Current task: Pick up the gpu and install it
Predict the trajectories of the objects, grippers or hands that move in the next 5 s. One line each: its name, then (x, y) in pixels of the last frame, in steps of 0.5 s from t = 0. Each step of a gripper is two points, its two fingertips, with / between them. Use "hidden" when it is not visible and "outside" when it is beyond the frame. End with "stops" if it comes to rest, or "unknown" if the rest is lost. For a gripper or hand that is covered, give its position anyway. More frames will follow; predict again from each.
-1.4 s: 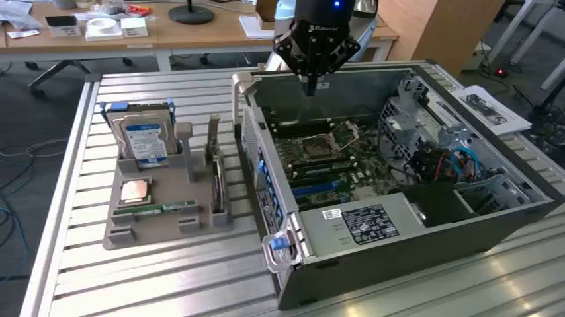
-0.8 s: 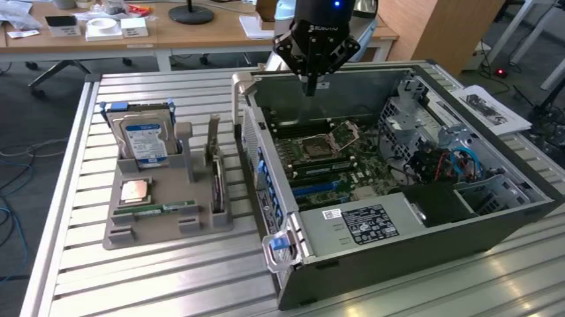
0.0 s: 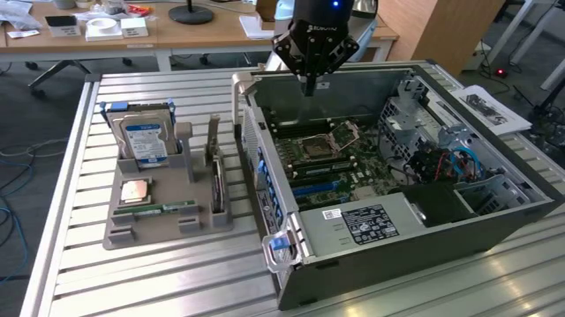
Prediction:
gripper: (306, 93)/(306, 93) (302, 93)/(301, 93) (297, 94)/(296, 94) (291, 94)/(290, 94) (283, 95)/(282, 95) (274, 96)/(273, 96) (265, 96)/(265, 96) (259, 97)/(258, 97) (253, 97)/(253, 97) (247, 98)/(246, 98) (239, 99)/(239, 99)

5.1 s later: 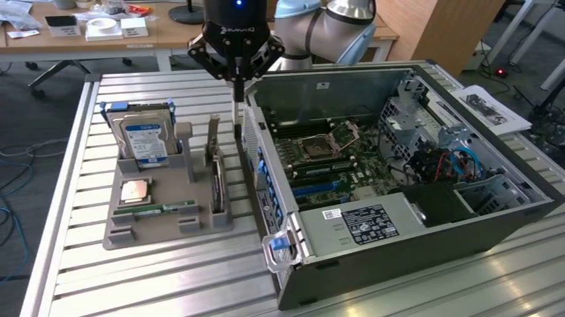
gripper: (237, 99)/(237, 99) (228, 100)/(228, 100) (223, 100)/(223, 100) (221, 100)/(221, 100) (215, 101)/(215, 101) (212, 101)/(212, 101) (212, 101)/(212, 101) (210, 101)/(209, 101) (206, 102)/(205, 102) (205, 103)/(204, 103) (205, 107)/(204, 107)

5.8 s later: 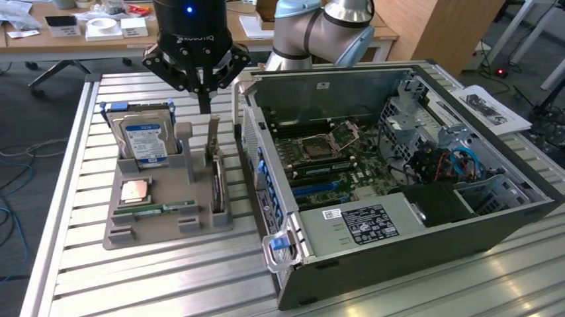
gripper: (205, 110)/(205, 110) (205, 110)/(205, 110) (205, 110)/(205, 110) (208, 110)/(202, 111) (216, 109)/(194, 111) (218, 109)/(191, 111) (219, 112)/(192, 114) (219, 117)/(193, 119) (219, 122)/(193, 124) (219, 126)/(194, 128) (220, 130)/(195, 132)

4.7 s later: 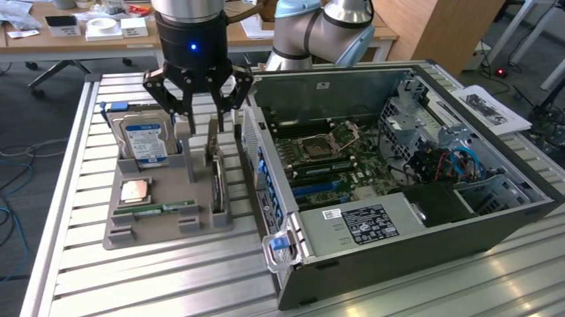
gripper: (220, 128)/(194, 130) (220, 132)/(195, 134) (220, 136)/(195, 138) (220, 140)/(196, 142) (220, 144)/(197, 146) (221, 147)/(197, 149) (221, 147)/(197, 149) (223, 147)/(199, 149) (223, 149)/(200, 151) stops

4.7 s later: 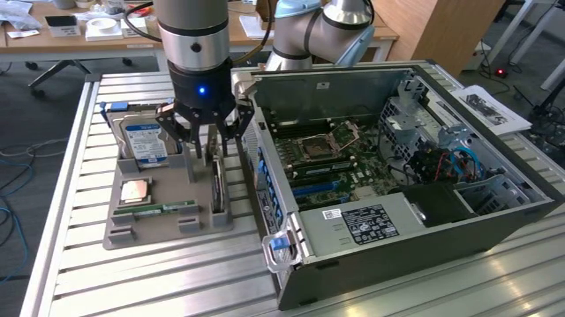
gripper: (223, 153)/(200, 155) (223, 153)/(200, 155) (223, 154)/(200, 156) (223, 154)/(201, 156) (223, 154)/(201, 156) (224, 155)/(201, 157) (224, 157)/(201, 159) (224, 159)/(201, 161) (224, 162)/(202, 164) stops

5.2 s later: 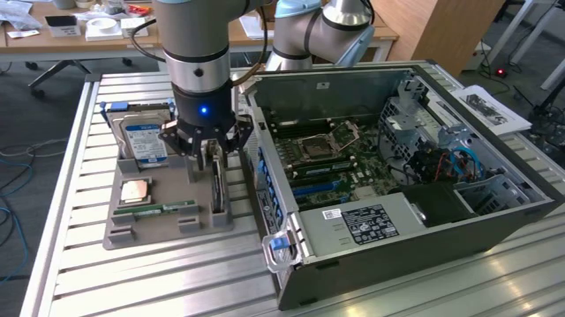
gripper: (224, 165)/(202, 167) (225, 165)/(203, 167) (225, 166)/(203, 168) (225, 168)/(203, 170) (225, 170)/(204, 172) (226, 171)/(204, 173) (226, 172)/(204, 175) (226, 173)/(205, 176) stops

